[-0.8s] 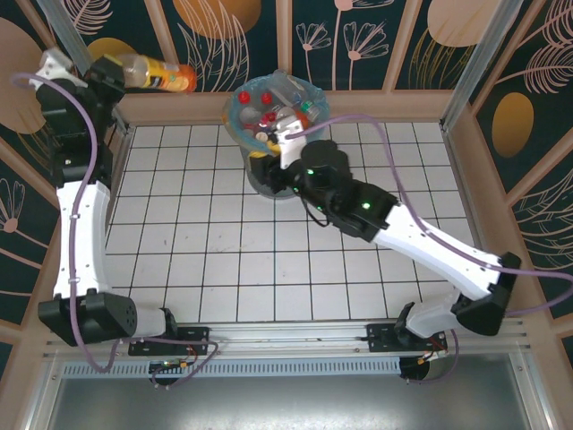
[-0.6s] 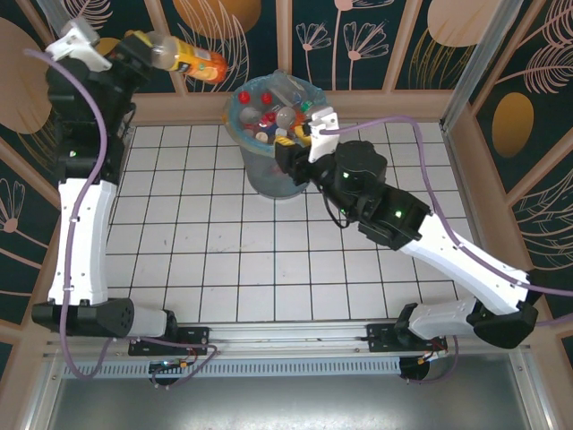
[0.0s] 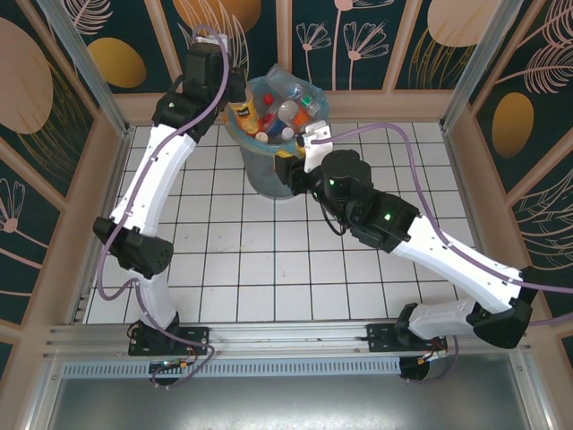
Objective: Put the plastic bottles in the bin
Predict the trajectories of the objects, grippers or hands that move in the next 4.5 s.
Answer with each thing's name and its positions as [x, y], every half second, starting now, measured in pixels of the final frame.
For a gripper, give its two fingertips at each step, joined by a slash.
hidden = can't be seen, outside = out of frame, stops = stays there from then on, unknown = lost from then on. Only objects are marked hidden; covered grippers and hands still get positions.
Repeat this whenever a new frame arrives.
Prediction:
orange-labelled plastic bottle: [244, 109] [247, 120] [250, 121] [251, 122] [255, 125] [261, 128] [264, 130] [267, 133] stops
robot's left gripper: [225, 75]/[235, 74] [236, 88]/[245, 89] [240, 88]/[249, 89] [242, 88]/[250, 88] [253, 94]/[262, 96] [277, 113]/[291, 119] [286, 124]/[306, 133] [275, 104]/[304, 115] [174, 117]/[217, 113] [144, 211]/[178, 199]
robot's right gripper: [280, 152]/[297, 146] [276, 156]/[292, 150] [290, 137]/[307, 132] [287, 137]/[303, 133] [286, 142]/[302, 138] [287, 145]/[302, 141] [287, 145]/[302, 141] [295, 138]/[312, 135] [337, 129]/[354, 129] [388, 197]/[410, 201]

